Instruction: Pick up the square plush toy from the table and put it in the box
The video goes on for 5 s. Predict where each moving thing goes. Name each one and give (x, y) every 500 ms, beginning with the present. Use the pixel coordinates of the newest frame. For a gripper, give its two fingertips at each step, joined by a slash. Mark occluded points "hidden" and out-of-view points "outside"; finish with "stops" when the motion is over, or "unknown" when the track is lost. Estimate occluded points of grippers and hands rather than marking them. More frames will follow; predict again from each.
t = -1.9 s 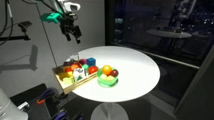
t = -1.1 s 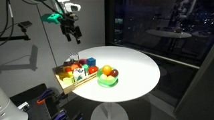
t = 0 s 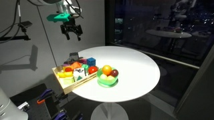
gripper: (79, 41)/(69, 40) (78, 41)/(67, 42) (76, 44)/(65, 45) (76, 46)/(65, 46) (76, 46)/(65, 46) (77, 46)/(67, 47) (76, 50)/(66, 51) (76, 52)/(66, 53) (76, 53)/(67, 54) (77, 55)/(68, 56) (77, 55)/(68, 57)

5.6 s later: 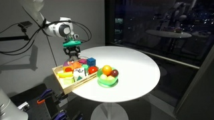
black and white plush cube: (74, 56) (79, 55) (84, 53) (89, 52) stops
gripper: (76, 57)/(71, 58) (74, 58)/(73, 58) (73, 58)/(72, 58) (73, 54)/(69, 55) (77, 50)/(68, 50) (80, 48)/(71, 48) (84, 48)/(76, 48) (86, 49)/(78, 49) (88, 49)/(80, 50) (89, 49)/(81, 50) (90, 50)/(83, 50)

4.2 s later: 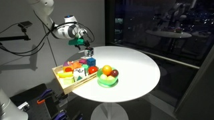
black and white plush cube: (89, 52) (89, 52) (89, 52) (89, 52) (88, 52) (88, 52) (88, 51) (84, 51) (80, 50) (78, 48) (75, 47)
gripper: (88, 49)/(80, 50) (89, 49)/(82, 50) (90, 50)/(83, 51) (91, 51)/(83, 51) (89, 52)/(86, 52) (88, 52)/(88, 52) (88, 52)/(88, 52) (85, 51)/(85, 51) (82, 47)/(82, 48) (80, 45)/(80, 45) (78, 43)/(78, 43)

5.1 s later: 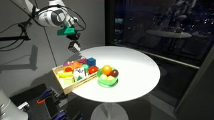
black and white plush cube: (75, 47) (73, 49) (72, 51) (72, 55) (72, 58) (71, 60) (70, 63) (68, 63) (66, 63) (65, 62) (65, 65)
gripper: (77, 43)/(77, 43) (76, 44)/(76, 44) (76, 47)/(76, 47) (76, 51)/(75, 51) (77, 55)/(76, 55) (77, 59)/(76, 58) (74, 61)/(74, 61) (71, 62)/(70, 62) (72, 63)/(67, 63) (73, 62)/(61, 59) (72, 60)/(61, 56)

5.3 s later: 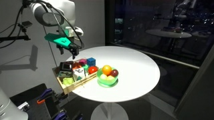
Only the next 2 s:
gripper: (73, 59)/(62, 55) (75, 56)/(65, 51) (77, 51)/(68, 46) (73, 47)/(65, 42) (70, 43)/(63, 39)

